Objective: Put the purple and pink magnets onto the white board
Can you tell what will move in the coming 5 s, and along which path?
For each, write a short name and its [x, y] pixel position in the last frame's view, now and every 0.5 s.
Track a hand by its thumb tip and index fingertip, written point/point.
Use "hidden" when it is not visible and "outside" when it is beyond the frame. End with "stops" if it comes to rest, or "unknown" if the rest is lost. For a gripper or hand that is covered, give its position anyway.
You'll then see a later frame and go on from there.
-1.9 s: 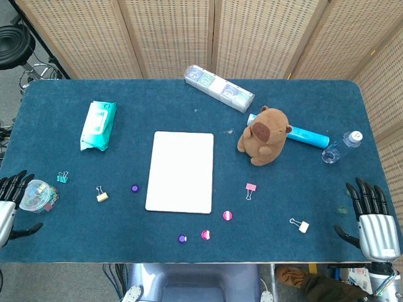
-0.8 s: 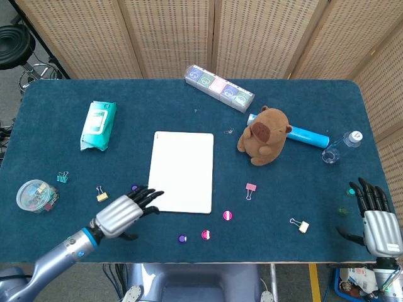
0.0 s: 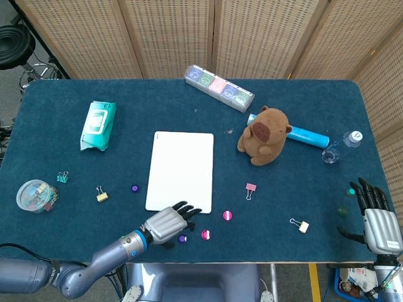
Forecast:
purple round magnet: [183, 238] [183, 238] [183, 238] [180, 239] [178, 235] [175, 215] [168, 196] [166, 192] stops
left robot hand: [174, 245]/[192, 229] [177, 245]/[194, 230] [179, 244]/[195, 231] [177, 244]/[189, 233] [175, 239]/[186, 230] [172, 221]/[180, 212] [166, 201]/[172, 193] [160, 199]/[172, 178] [138, 198]/[151, 176] [127, 197]/[138, 178] [131, 194]/[137, 181]

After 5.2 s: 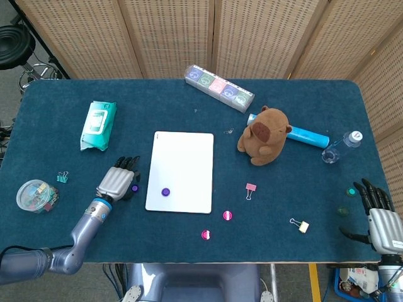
purple round magnet: [135, 188] [133, 189] [133, 187] [131, 186] [133, 183] [145, 177] [152, 178] [155, 176] stops
left robot hand: [132, 194]/[137, 182] [133, 194]/[139, 184] [133, 193]/[137, 183] [131, 191]/[135, 185] [134, 188]/[136, 181] [147, 181]/[149, 175] [153, 181]/[156, 176] [155, 181]/[160, 168] [155, 181]/[164, 152] [133, 184]/[140, 145] [79, 191]/[77, 146]
right robot hand: [340, 228]/[354, 182] [341, 227]/[356, 182] [341, 227]/[355, 182] [340, 227]/[355, 182] [340, 228]/[354, 182] [340, 227]/[354, 182] [341, 227]/[355, 182] [341, 227]/[356, 182] [341, 226]/[356, 182] [332, 226]/[342, 182] [308, 224]/[306, 182]

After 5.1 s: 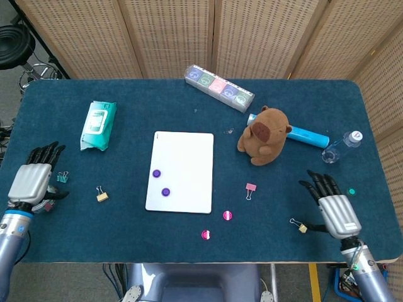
pink round magnet: [227, 216] [227, 216] [227, 216] [227, 216] [227, 216] [227, 216] [228, 216] [222, 207] [207, 188] [200, 175] [197, 172]
left robot hand: [69, 193]/[65, 146] [50, 201]/[39, 154] [52, 205]/[43, 156] [52, 205]/[43, 157] [52, 205]/[43, 157] [52, 205]/[43, 157] [52, 205]/[44, 158] stops
right robot hand: [303, 224]/[299, 182] [256, 220]/[246, 192] [238, 222]/[228, 199] [231, 223]/[224, 205] [229, 221]/[224, 206] [229, 221]/[224, 209] [229, 221]/[225, 211] [223, 213]/[219, 203] [208, 194]/[205, 184] [200, 182]/[198, 171] [198, 180]/[194, 162]

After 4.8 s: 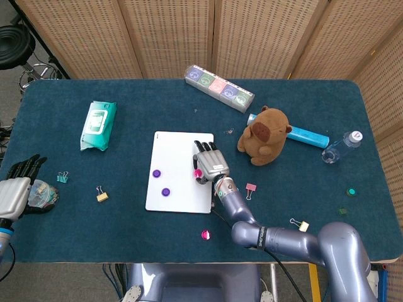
pink round magnet: [206, 235] [206, 235] [206, 235] [206, 235] [206, 235] [206, 235] [206, 235] [205, 231] [201, 210] [208, 187] [208, 187]
left robot hand: [54, 205]/[47, 158] [54, 205]/[46, 157] [51, 205]/[43, 157] [49, 207]/[39, 158] [47, 209]/[37, 159] stops
right robot hand: [198, 179]/[196, 169] [199, 180]/[191, 152] [208, 208]/[197, 179] [217, 235]/[205, 212] [212, 241]/[203, 223] [208, 242]/[201, 227] [208, 241]/[202, 229] [207, 236]/[202, 226] [202, 216]/[197, 206] [208, 193]/[206, 182] [208, 193]/[206, 182]

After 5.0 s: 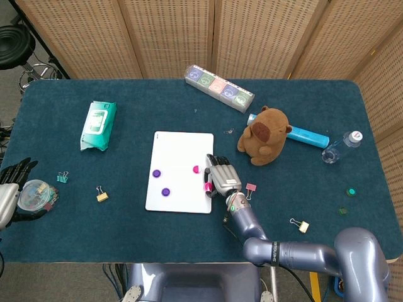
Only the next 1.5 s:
right robot hand: [208, 193]/[206, 182] [206, 194]/[203, 180] [203, 192]/[199, 173] [202, 190]/[196, 169]

